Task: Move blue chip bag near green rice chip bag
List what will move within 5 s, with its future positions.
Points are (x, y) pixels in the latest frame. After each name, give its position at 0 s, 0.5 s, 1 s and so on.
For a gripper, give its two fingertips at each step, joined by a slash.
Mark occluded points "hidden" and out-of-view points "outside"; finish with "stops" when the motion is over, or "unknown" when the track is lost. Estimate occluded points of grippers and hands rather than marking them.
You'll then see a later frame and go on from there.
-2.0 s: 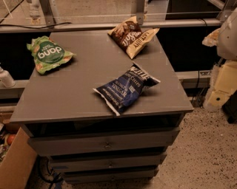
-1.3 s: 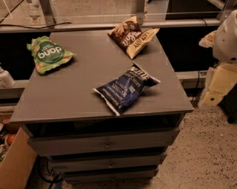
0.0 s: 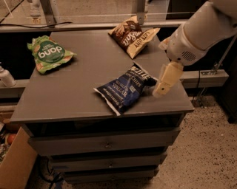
blue chip bag: (126, 88) (126, 88) (126, 88) (126, 88) (126, 86) (126, 84) (133, 82) (151, 59) (155, 46) (135, 43) (117, 43)
robot gripper: (156, 95)/(160, 46) (147, 107)/(151, 62) (144, 109)/(147, 68) (142, 105)/(145, 71) (142, 97)/(143, 75) (142, 89)/(142, 79) (149, 80)/(149, 75) (168, 58)/(167, 53) (172, 46)/(171, 42) (152, 43)/(151, 39) (131, 43)/(130, 39)

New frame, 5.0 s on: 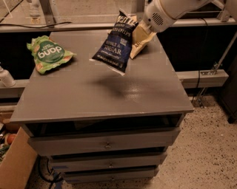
blue chip bag: (117, 43) (104, 49) (95, 54) (88, 56) (78, 56) (67, 56) (57, 57) (52, 73) (54, 76) (56, 76) (56, 76)
robot gripper: (131, 43)/(130, 39) (117, 48)/(116, 44) (108, 52)/(106, 48) (100, 55)/(99, 51) (90, 55)/(89, 51) (79, 54)/(78, 50) (70, 54)/(69, 49) (61, 60)/(72, 40) (74, 56)/(91, 33) (95, 54)/(111, 31) (115, 54)/(131, 31)

